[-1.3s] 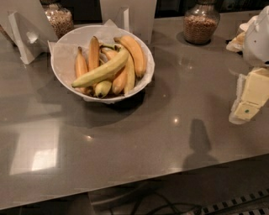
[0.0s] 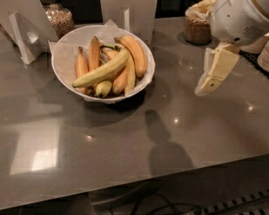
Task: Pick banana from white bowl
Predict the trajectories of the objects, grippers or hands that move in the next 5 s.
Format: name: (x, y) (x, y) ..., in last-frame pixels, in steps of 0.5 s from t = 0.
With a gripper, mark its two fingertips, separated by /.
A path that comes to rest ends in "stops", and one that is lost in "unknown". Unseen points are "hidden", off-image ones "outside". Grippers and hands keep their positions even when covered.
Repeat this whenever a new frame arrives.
robot gripper: (186, 13)/(198, 94) (166, 10)/(185, 89) (146, 7)/(172, 85) (127, 6)/(160, 81) (109, 9)/(148, 79) (101, 20)/(137, 79) (97, 31)/(130, 79) (94, 41)/(124, 81) (94, 47)/(119, 82) (94, 52)/(116, 82) (98, 55)/(115, 78)

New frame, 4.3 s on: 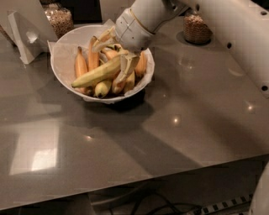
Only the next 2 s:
yellow-green banana: (104, 70) (104, 69) (104, 69) (106, 67) (111, 64)
robot gripper: (93, 50)/(116, 83) (97, 54)/(115, 80) (100, 58)/(114, 76) (105, 59)/(116, 72) (111, 55)/(122, 69)

